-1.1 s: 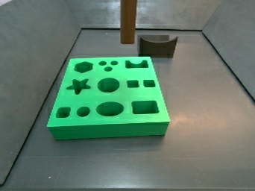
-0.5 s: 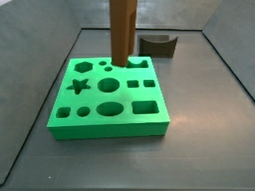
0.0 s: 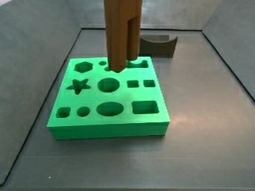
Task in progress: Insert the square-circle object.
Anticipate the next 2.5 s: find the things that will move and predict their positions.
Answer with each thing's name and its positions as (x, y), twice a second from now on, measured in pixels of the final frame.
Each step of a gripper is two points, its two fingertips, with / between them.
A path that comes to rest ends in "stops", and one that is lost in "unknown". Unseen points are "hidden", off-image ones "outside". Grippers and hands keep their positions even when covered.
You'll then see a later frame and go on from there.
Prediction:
brown square-circle peg: (123, 19) (121, 25) (112, 34) (91, 50) (70, 67) (62, 81)
robot gripper: outside outside outside outside (43, 73)/(49, 61) (46, 82)/(51, 70)

